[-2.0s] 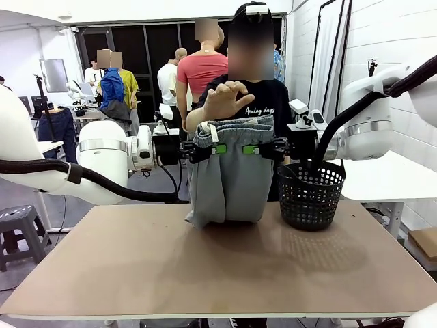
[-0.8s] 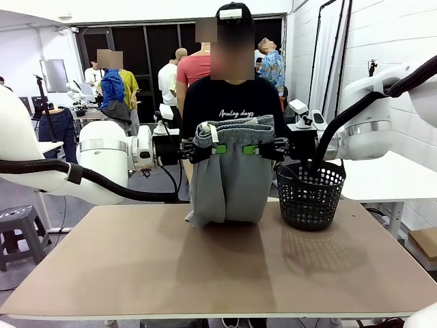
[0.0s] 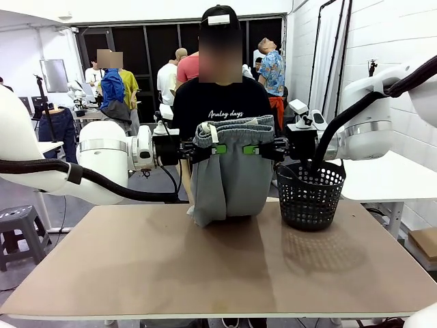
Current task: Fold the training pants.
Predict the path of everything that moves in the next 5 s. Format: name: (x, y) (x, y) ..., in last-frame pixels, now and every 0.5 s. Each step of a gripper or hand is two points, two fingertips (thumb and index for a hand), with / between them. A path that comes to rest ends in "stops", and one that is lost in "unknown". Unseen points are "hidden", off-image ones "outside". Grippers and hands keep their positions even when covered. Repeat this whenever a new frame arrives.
hand on the left: (199, 206)/(192, 215) (199, 207)/(193, 216) (200, 202)/(194, 211) (200, 196)/(195, 206) (201, 189)/(196, 199) (199, 146)/(204, 153) (198, 124)/(210, 133) (195, 117)/(208, 129) (200, 131)/(208, 140) (203, 139)/(208, 147) (201, 137)/(208, 144)
hand on the right: (257, 196)/(255, 206) (257, 197)/(255, 206) (257, 193)/(255, 202) (257, 189)/(255, 198) (257, 183)/(254, 192) (256, 149)/(251, 156) (255, 131)/(246, 138) (257, 128)/(246, 136) (253, 135)/(245, 143) stops

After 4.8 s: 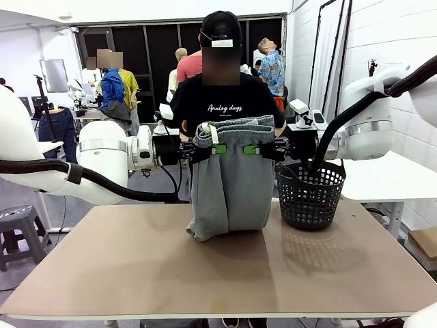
hand on the left: (203, 141)/(208, 149) (198, 131)/(207, 137) (199, 130)/(206, 135) (208, 116)/(210, 120) (206, 122)/(208, 128) (203, 114)/(207, 121) (201, 112)/(204, 119) (200, 116)/(202, 123) (212, 116)/(218, 117) (233, 117)/(241, 113) (237, 120)/(242, 126)
hand on the right: (253, 139)/(247, 147) (252, 135)/(245, 142) (258, 130)/(251, 136) (255, 112)/(251, 115) (259, 126)/(255, 131) (260, 115)/(257, 121) (260, 112)/(257, 118) (255, 120)/(251, 129) (250, 123)/(246, 140) (250, 118)/(248, 125) (254, 104)/(255, 92)

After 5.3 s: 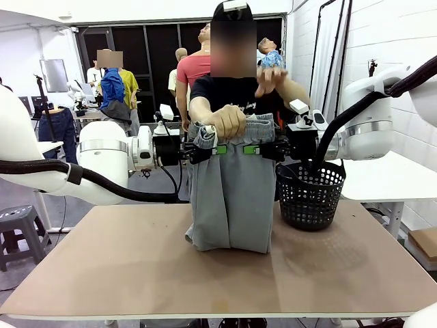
hand on the right: (257, 96)/(259, 72) (273, 145)/(276, 142) (283, 175)/(287, 185) stops
robot's left gripper: (226, 148)/(226, 148) (226, 148)/(226, 148) (226, 148)/(226, 148) (226, 148)/(226, 148) (226, 151)/(225, 147) (224, 155)/(221, 145) (221, 157)/(218, 145) (211, 162)/(207, 151) (207, 160)/(201, 149) (205, 159)/(198, 148) (200, 158)/(192, 146)
robot's right gripper: (243, 149)/(243, 150) (243, 149)/(243, 150) (243, 149)/(243, 150) (243, 149)/(243, 150) (242, 148)/(244, 152) (245, 145)/(249, 155) (246, 145)/(251, 155) (254, 148)/(258, 158) (262, 151)/(264, 162) (268, 148)/(265, 158) (265, 152)/(262, 162)

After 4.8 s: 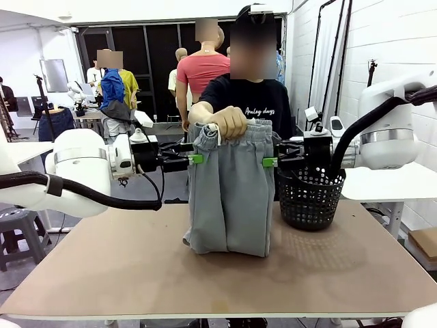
robot's left gripper: (202, 158)/(194, 146) (200, 158)/(193, 146) (201, 162)/(195, 150) (197, 161)/(190, 149) (194, 159)/(187, 148) (196, 161)/(190, 149) (200, 170)/(197, 157) (204, 164)/(202, 152) (218, 164)/(216, 152) (226, 164)/(223, 153) (228, 156)/(226, 151)
robot's right gripper: (264, 152)/(262, 162) (265, 148)/(266, 156) (269, 155)/(274, 162) (263, 157)/(269, 165) (261, 160)/(269, 169) (257, 159)/(262, 171) (251, 156)/(256, 167) (248, 151)/(253, 163) (245, 150)/(251, 162) (240, 149)/(245, 160) (239, 153)/(241, 159)

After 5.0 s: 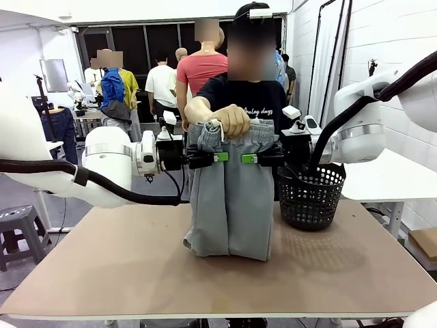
hand on the left: (244, 122)/(247, 133) (243, 124)/(245, 135) (244, 125)/(246, 135) (233, 131)/(236, 141) (219, 139)/(223, 147) (210, 148)/(214, 156) outside outside outside (201, 191)/(197, 201) (201, 199)/(197, 208)

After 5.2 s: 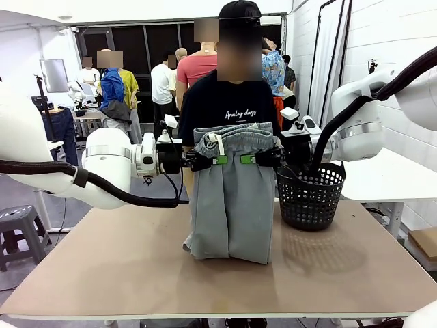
gray training pants: (231, 192) (224, 189) (219, 190) (218, 192) (215, 176) (210, 144) (212, 147) (211, 150) (212, 152) (213, 155) (213, 156)
black perforated basket: (311, 195) (304, 188) (309, 172) (332, 152) (349, 152) (354, 156) stops
hand on the left: (201, 204)/(197, 213) (249, 175)/(245, 184) (287, 152)/(285, 160) (310, 141)/(312, 150) (326, 138)/(331, 146) (333, 135)/(338, 141) outside outside outside outside outside
robot's left gripper: (227, 159)/(226, 158) (217, 150)/(216, 149) (211, 144)/(211, 143) (210, 145)/(210, 144) (208, 126)/(208, 126) (207, 98)/(207, 97) (207, 102)/(206, 101) (203, 104)/(202, 103) (204, 106)/(204, 106) (205, 109)/(205, 108) (205, 125)/(205, 124)
robot's right gripper: (240, 159)/(240, 160) (233, 151)/(233, 152) (224, 144)/(224, 144) (225, 145)/(226, 146) (220, 127)/(220, 127) (210, 100)/(211, 100) (210, 100)/(211, 100) (213, 102)/(213, 103) (216, 105)/(216, 105) (216, 108)/(217, 108) (214, 122)/(215, 121)

